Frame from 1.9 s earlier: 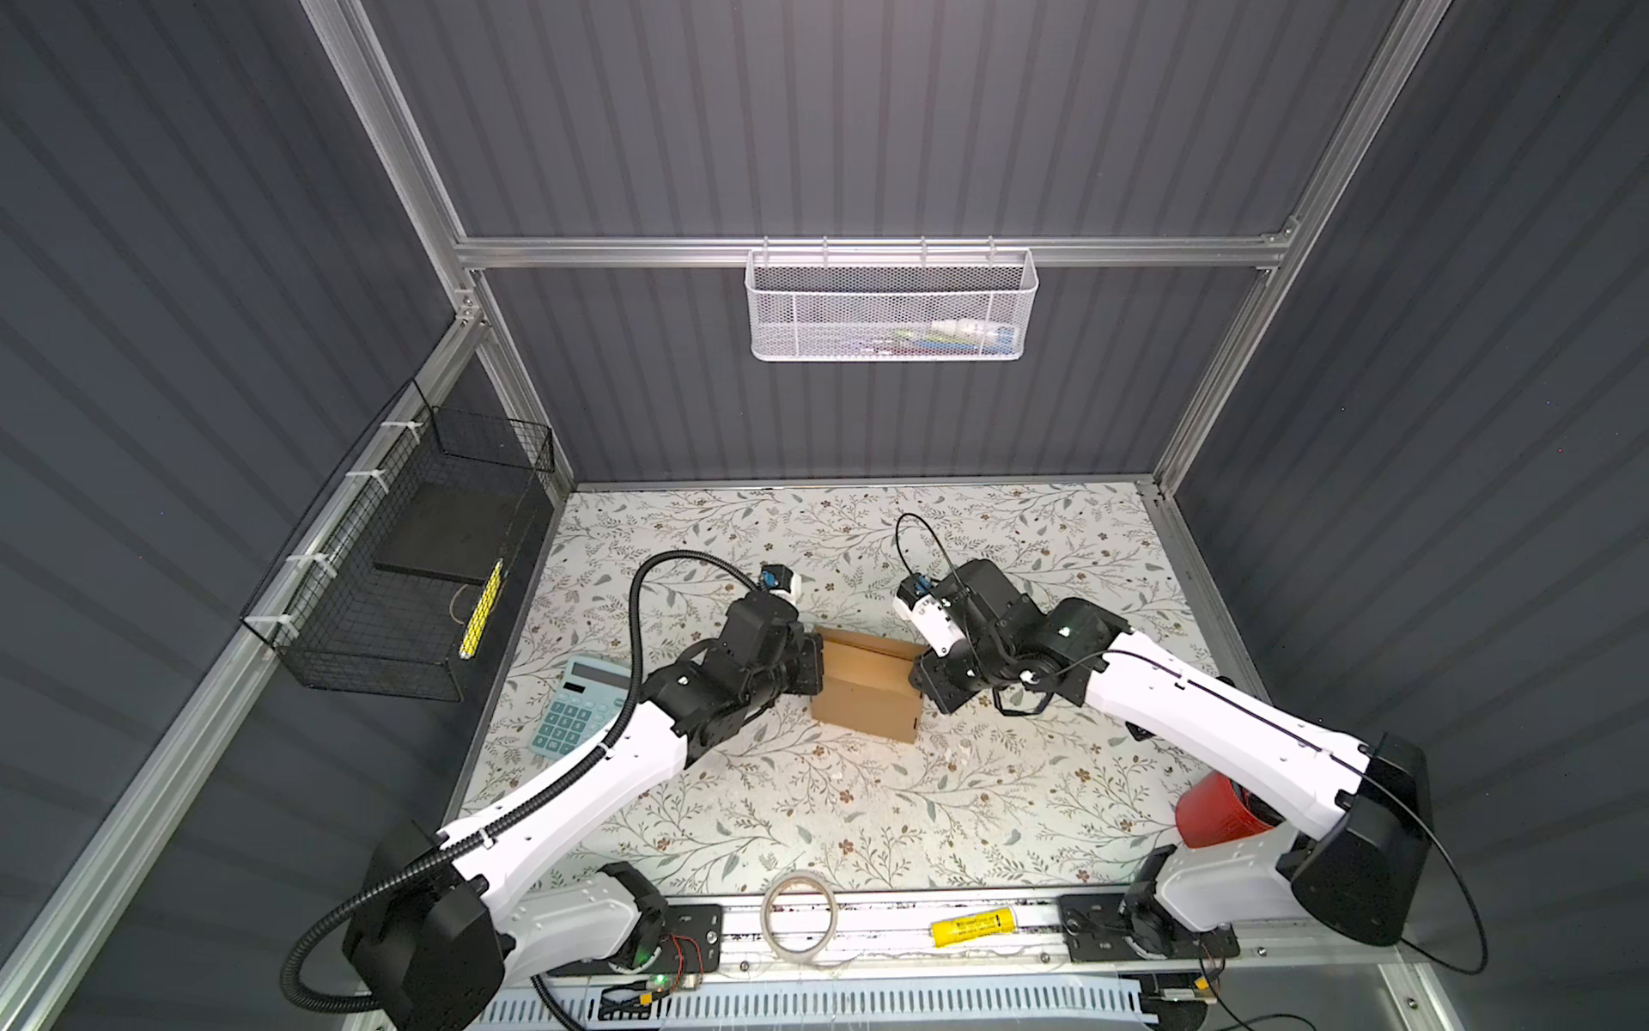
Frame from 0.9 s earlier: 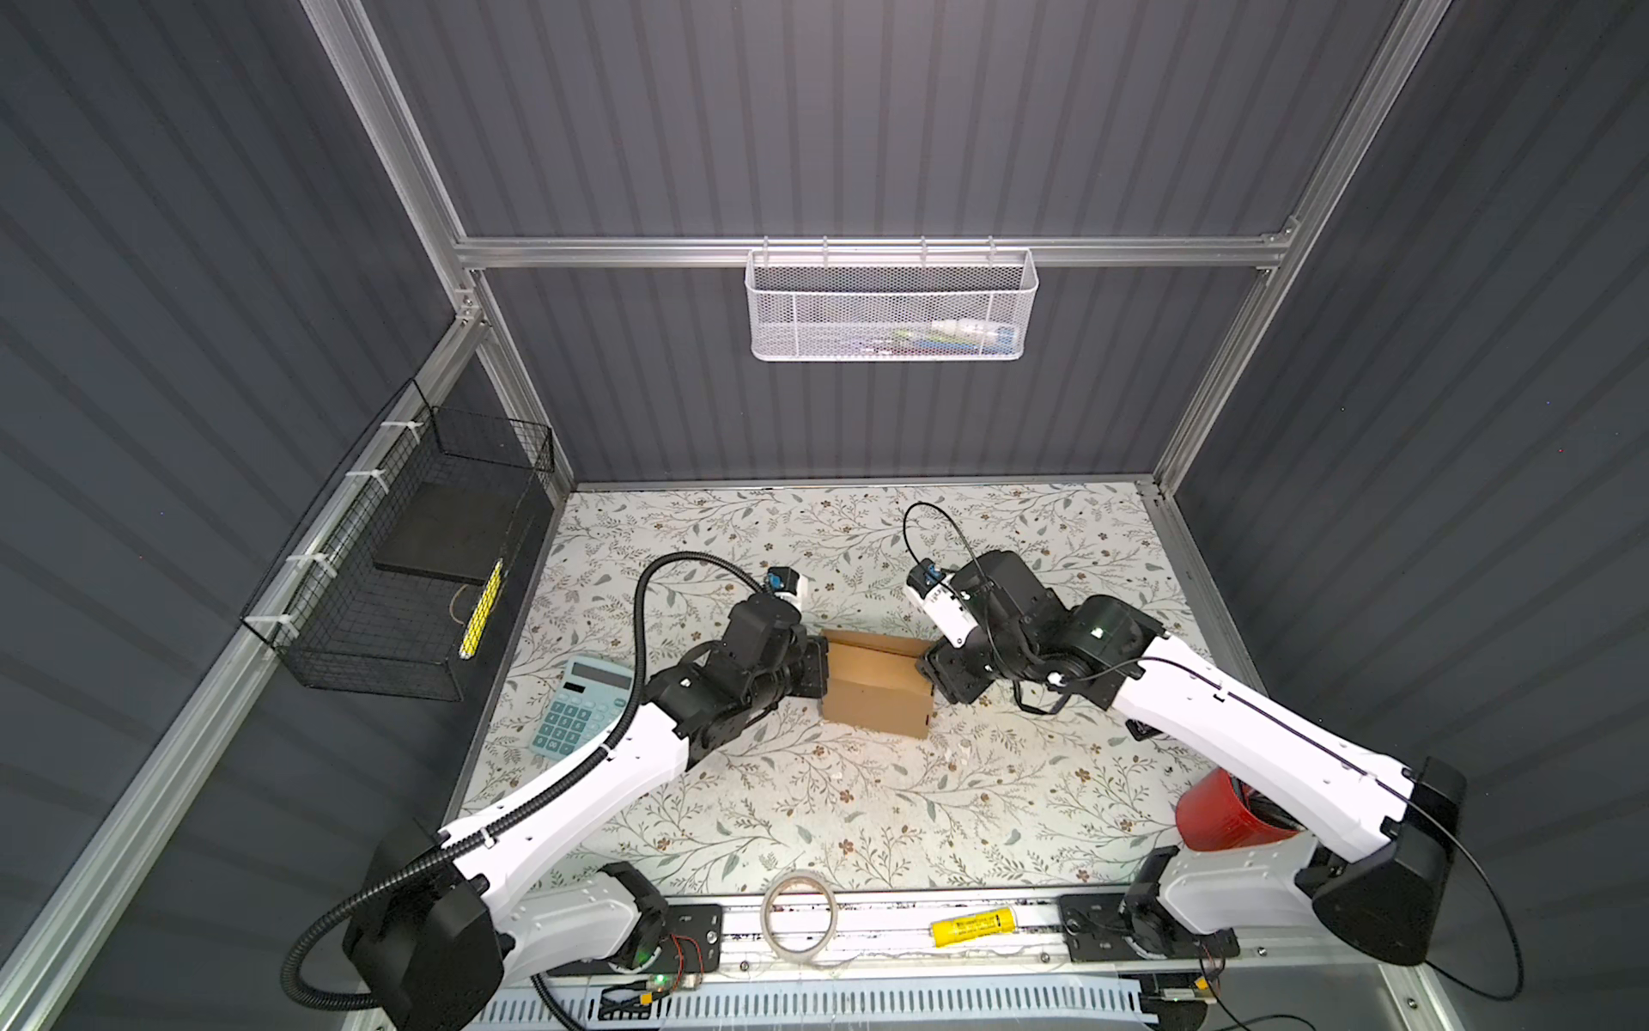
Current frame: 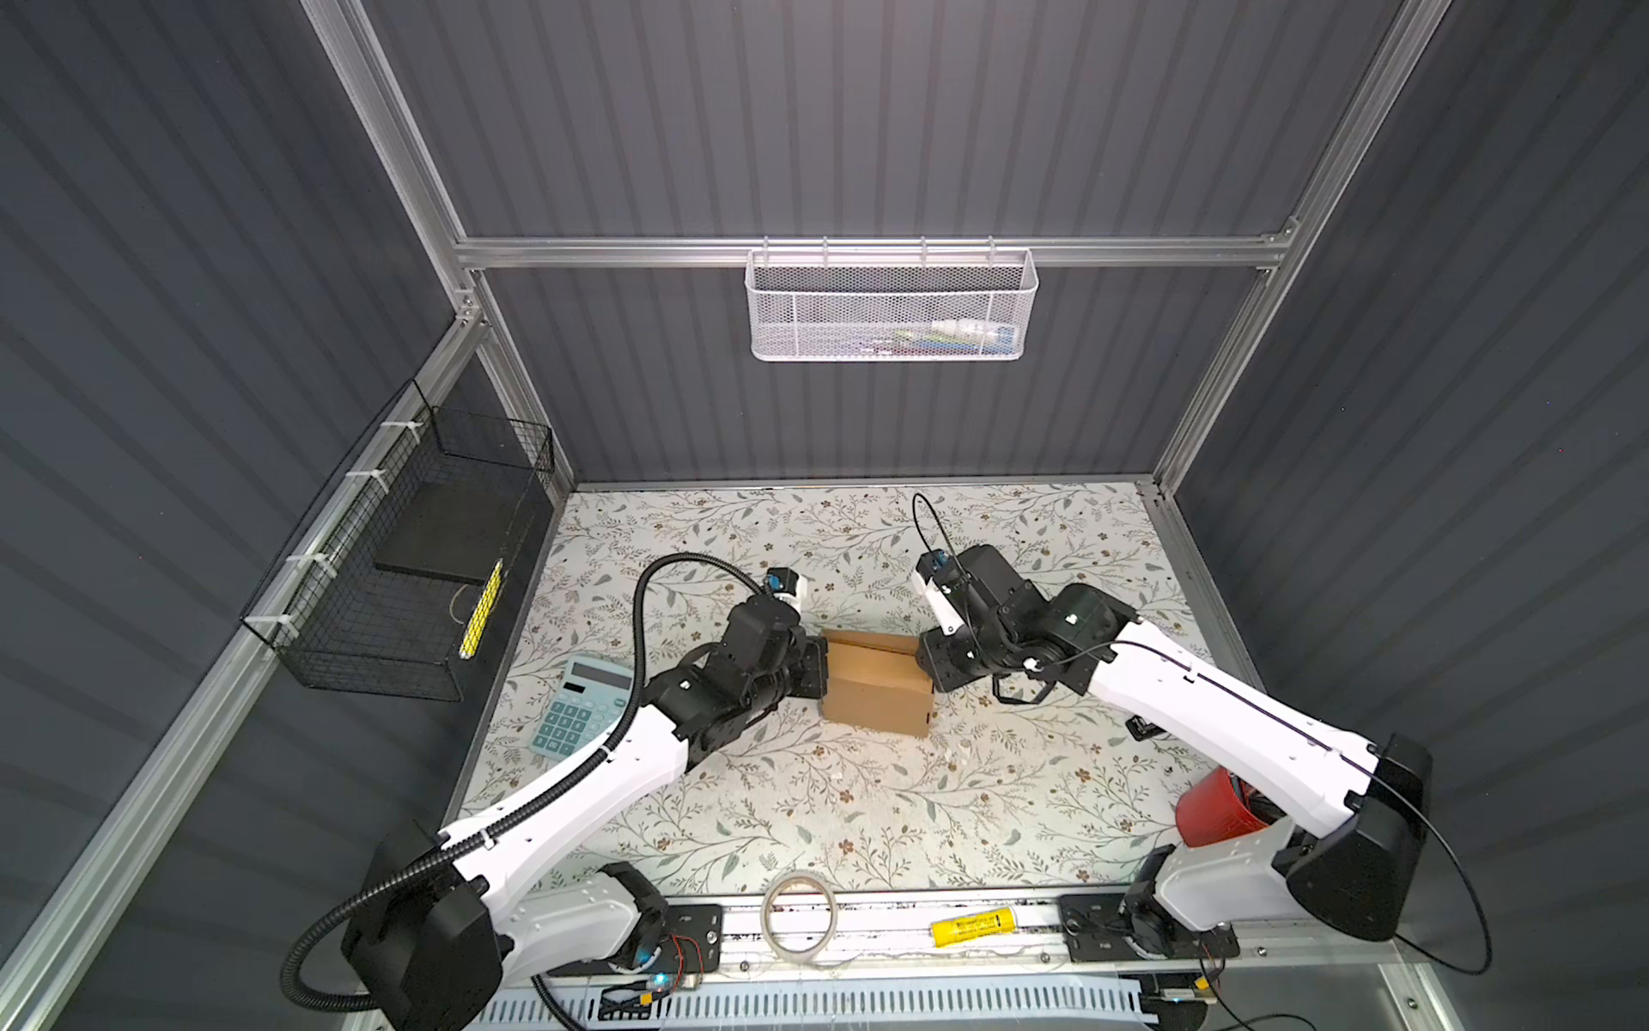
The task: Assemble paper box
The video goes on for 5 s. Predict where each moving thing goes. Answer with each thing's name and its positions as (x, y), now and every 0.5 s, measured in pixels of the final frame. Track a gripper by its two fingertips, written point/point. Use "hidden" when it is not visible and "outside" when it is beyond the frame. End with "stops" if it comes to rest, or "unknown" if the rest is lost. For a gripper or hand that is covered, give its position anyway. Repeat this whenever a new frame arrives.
robot's right gripper: (914, 660)/(932, 652) (919, 664)/(930, 660) (928, 667)/(933, 665) (930, 671)/(935, 669) (922, 673)/(941, 663) (923, 689)/(965, 640) (920, 698)/(945, 629) (899, 702)/(917, 631) (891, 699)/(907, 632) stops

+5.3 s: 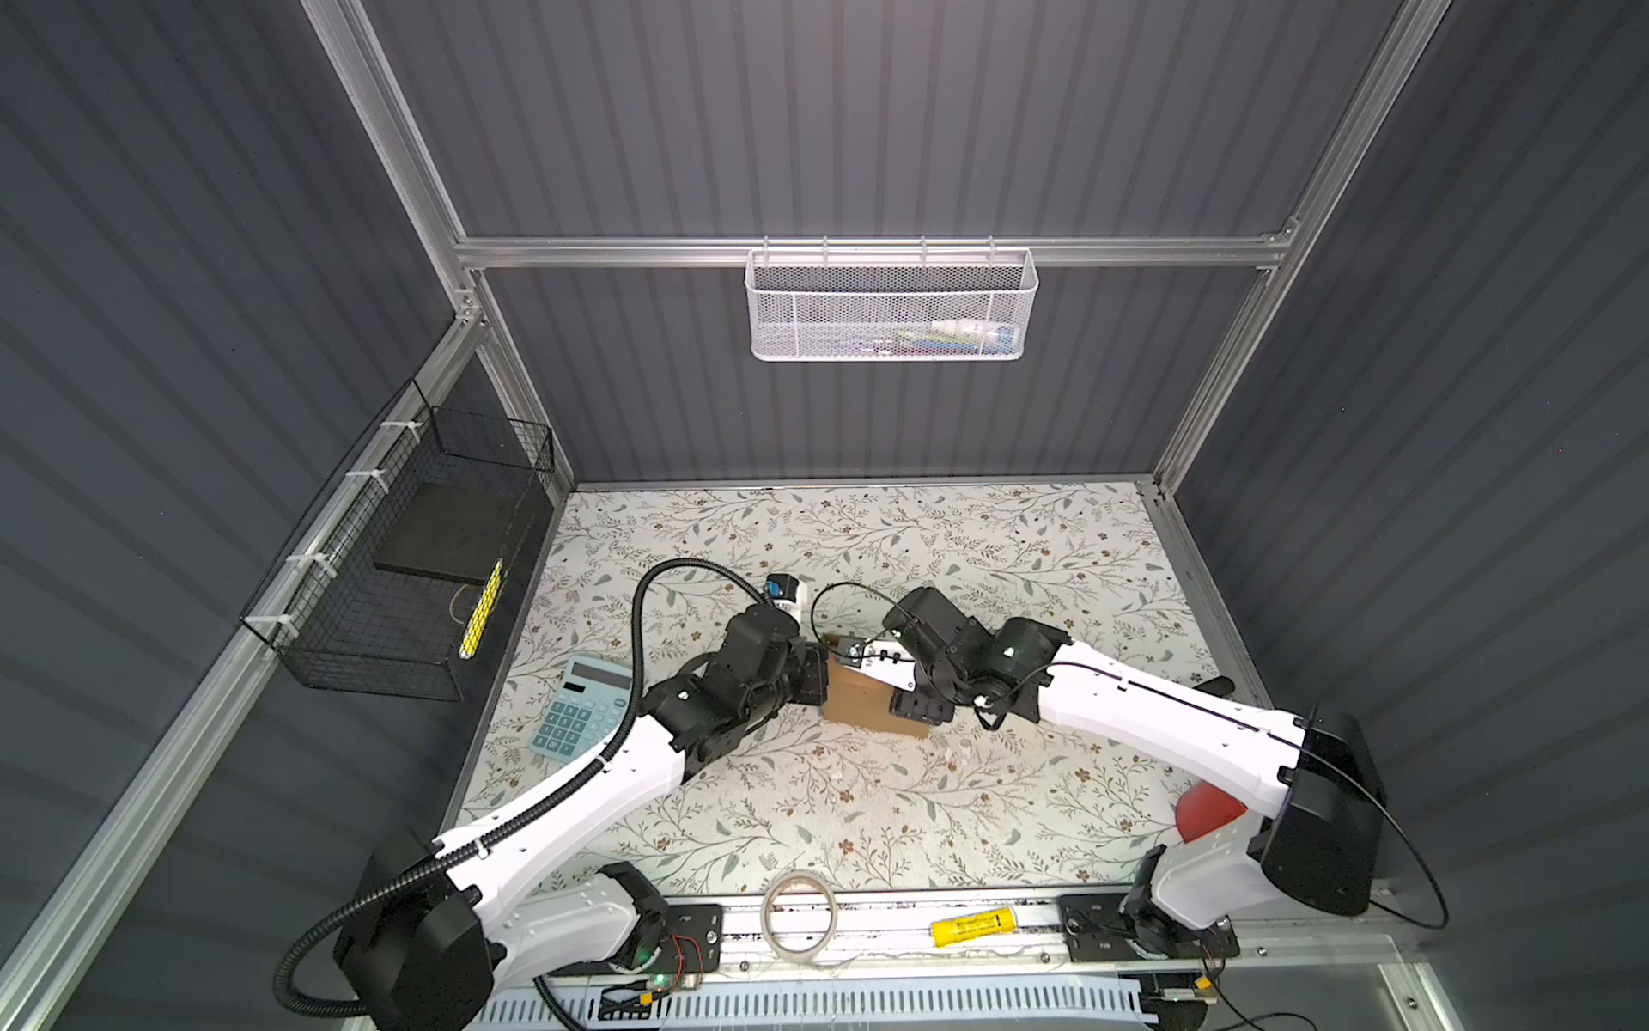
robot's left gripper: (824, 654)/(825, 654) (815, 666)/(824, 667) (804, 668)/(819, 670) (782, 653)/(817, 654) (798, 626)/(830, 619) (809, 645)/(837, 638) stops
robot's right gripper: (893, 694)/(904, 644) (893, 692)/(903, 647) (893, 690)/(902, 648) (891, 687)/(899, 650) (890, 686)/(898, 651) (889, 685)/(896, 651) (888, 681)/(895, 649) (888, 680)/(895, 651) (888, 680)/(895, 650) (885, 675)/(896, 635) (893, 647)/(915, 604)

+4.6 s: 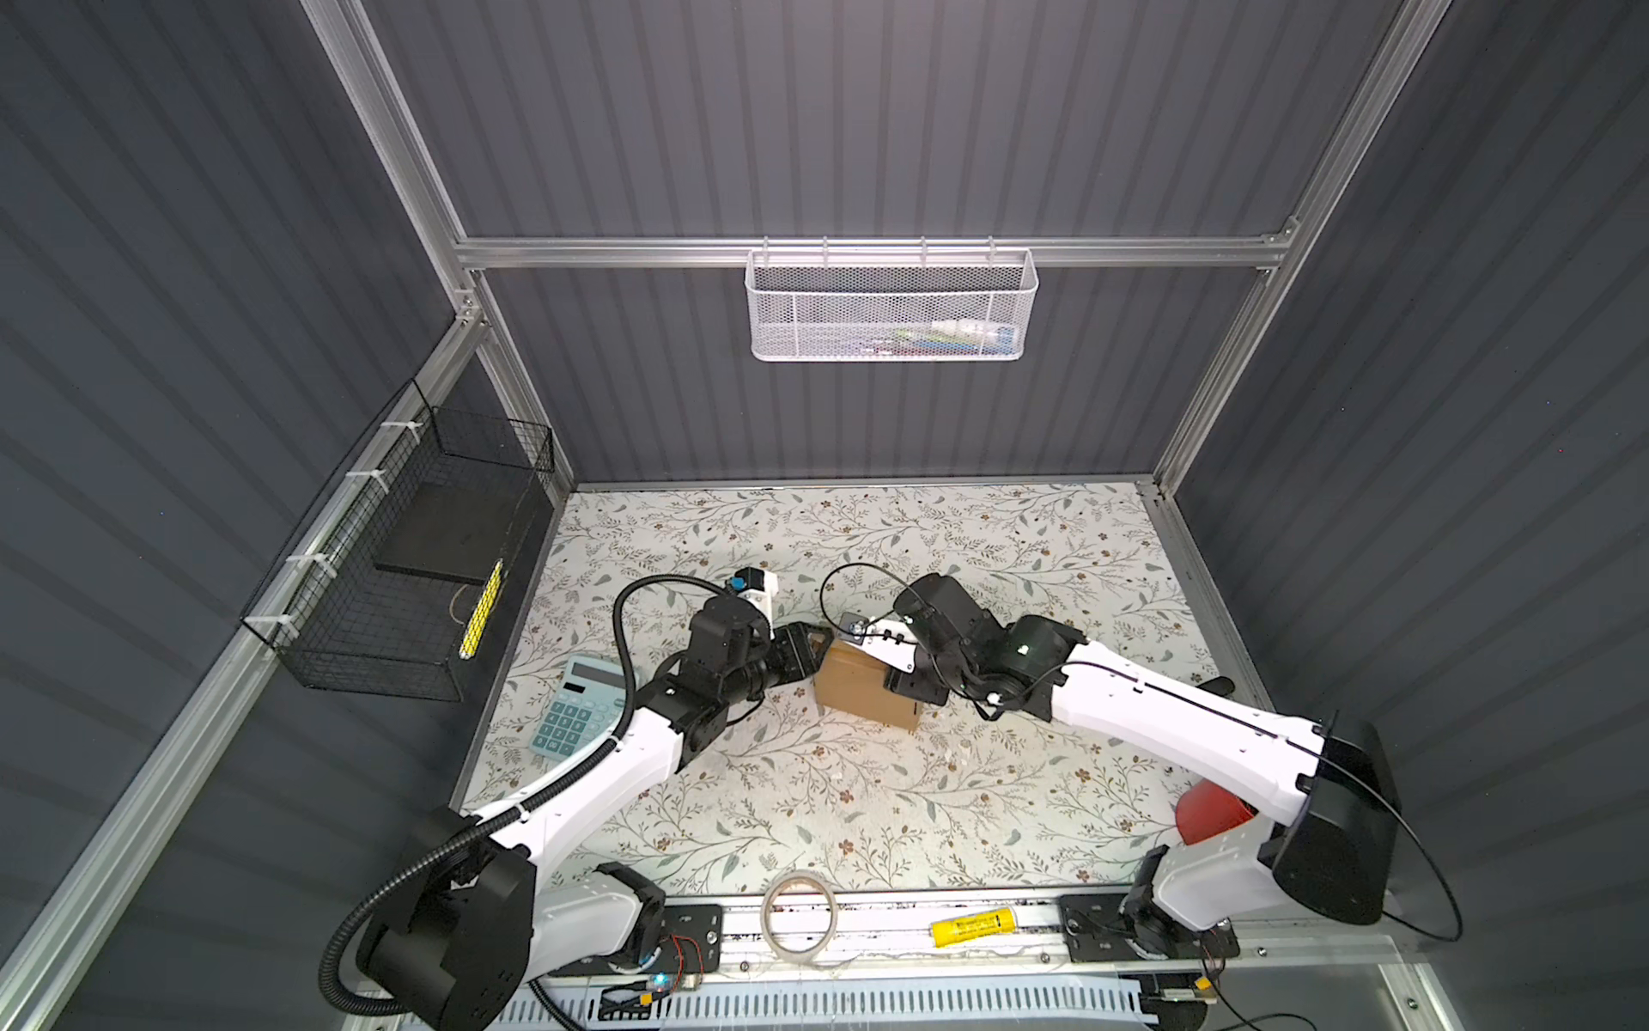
robot's right gripper: (886, 668)/(899, 625) (901, 639)/(928, 598) (921, 633)/(959, 624) (925, 645)/(953, 666) (905, 655)/(925, 683) (901, 669)/(914, 691) (904, 670)/(912, 683) (902, 662)/(907, 669) stops

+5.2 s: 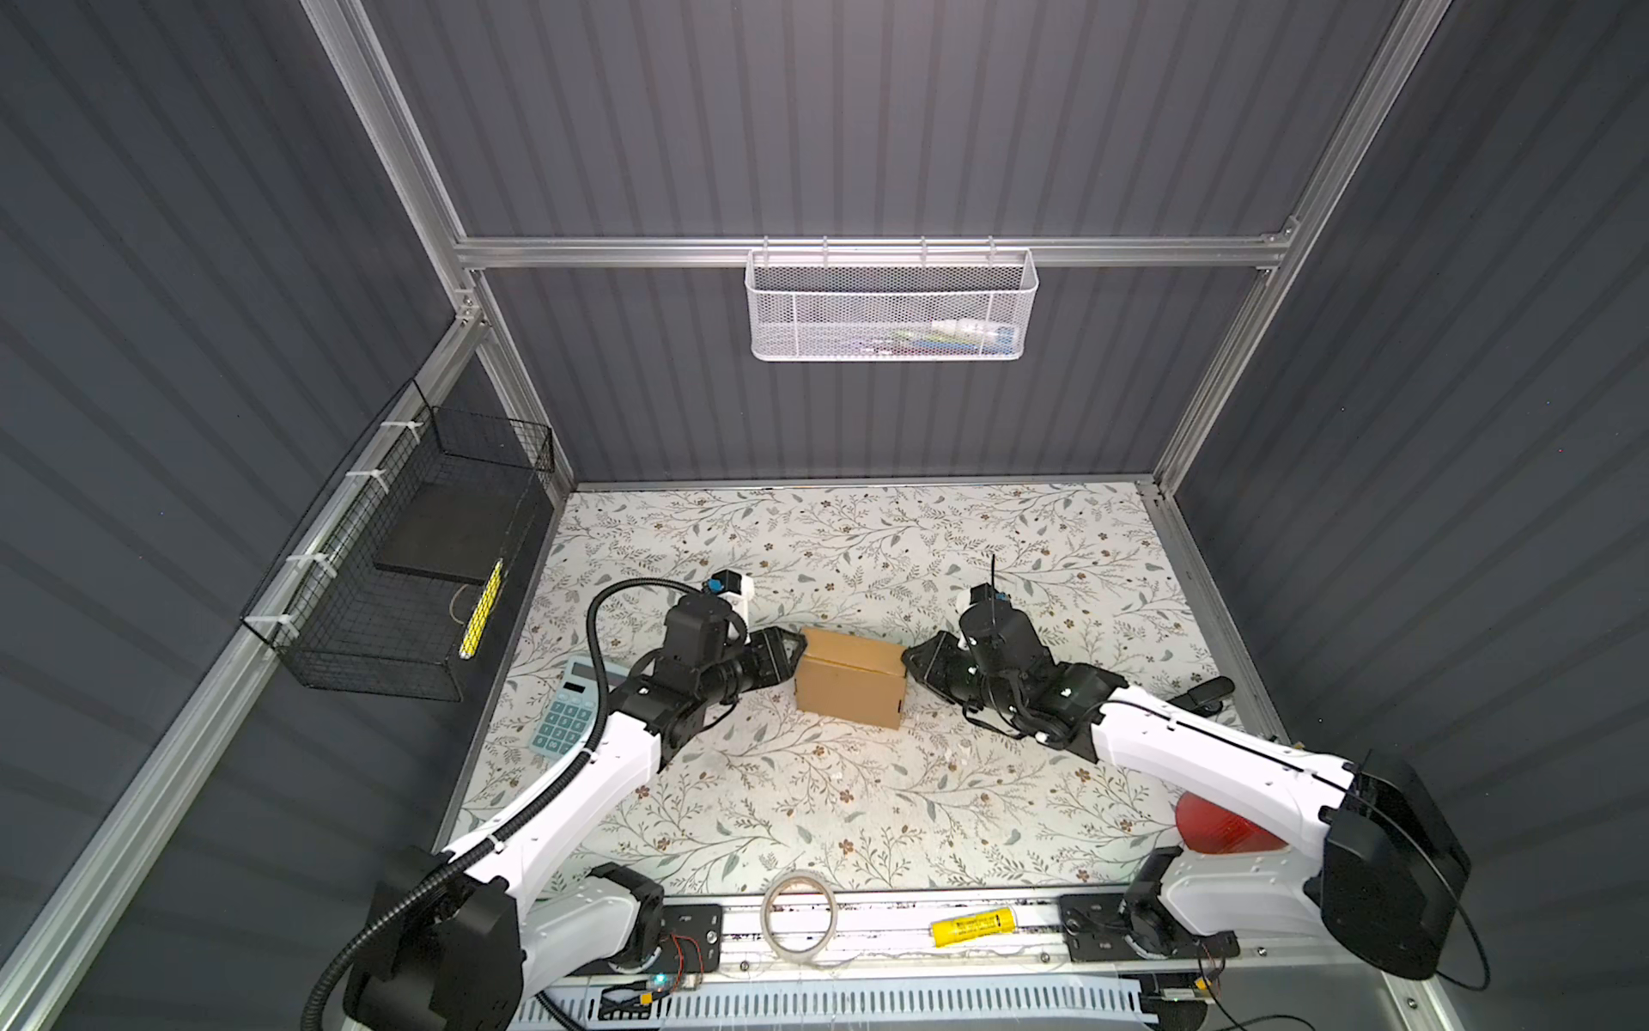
robot's left gripper: (782, 648)/(805, 643) (784, 651)/(800, 646) (786, 648)/(790, 646) (780, 644)/(784, 642) (781, 642)/(785, 640) (782, 641)/(785, 640) (780, 644)/(786, 642) (776, 655)/(783, 652) (769, 683)/(776, 679) (759, 719)/(768, 714) (734, 712)/(768, 696)
robot's right gripper: (902, 654)/(909, 658) (901, 652)/(907, 656) (899, 649)/(909, 654) (908, 645)/(924, 652) (892, 644)/(910, 650) (880, 651)/(893, 655) (887, 657)/(893, 660) (881, 662)/(889, 663) (879, 688)/(888, 689) (901, 714)/(913, 714) (912, 702)/(941, 704)

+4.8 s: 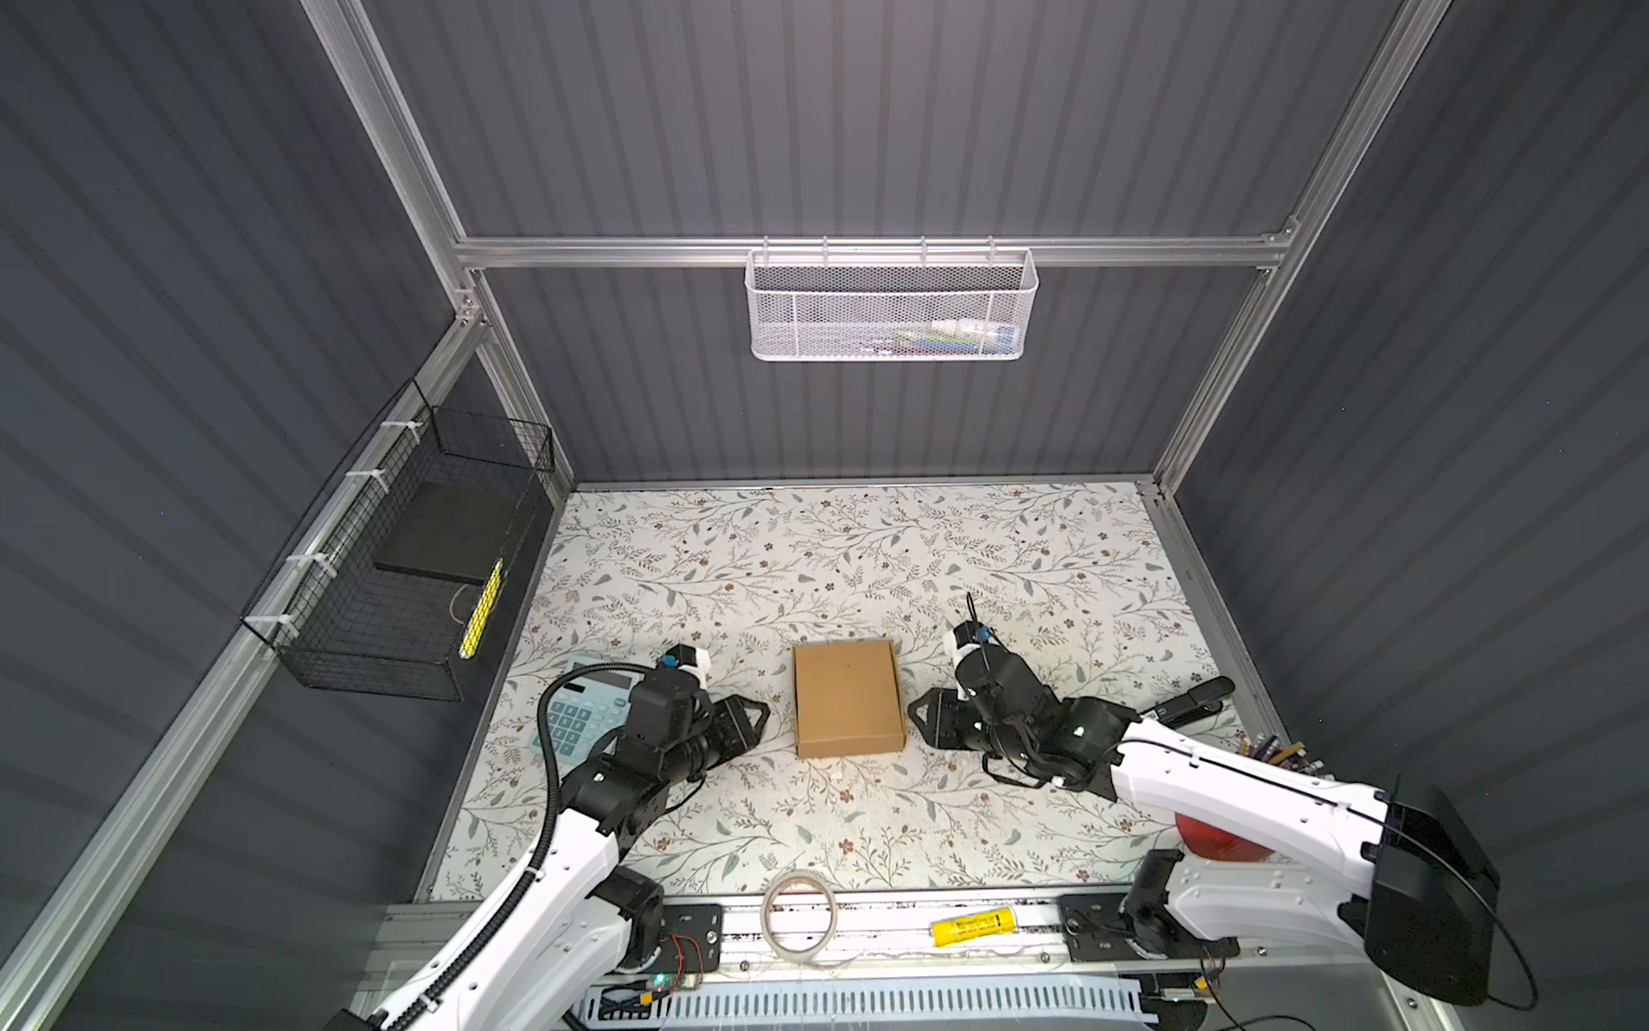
robot's left gripper: (746, 720)/(766, 710) (718, 708)/(773, 685) (664, 671)/(731, 653) (620, 643)/(691, 633) (597, 646)/(664, 631) (614, 647)/(676, 633) (628, 632)/(688, 622) stops
robot's right gripper: (906, 707)/(924, 708) (920, 691)/(974, 695) (981, 651)/(1040, 656) (1030, 619)/(1093, 623) (1051, 606)/(1116, 609) (1056, 603)/(1120, 606) (1062, 600)/(1126, 604) stops

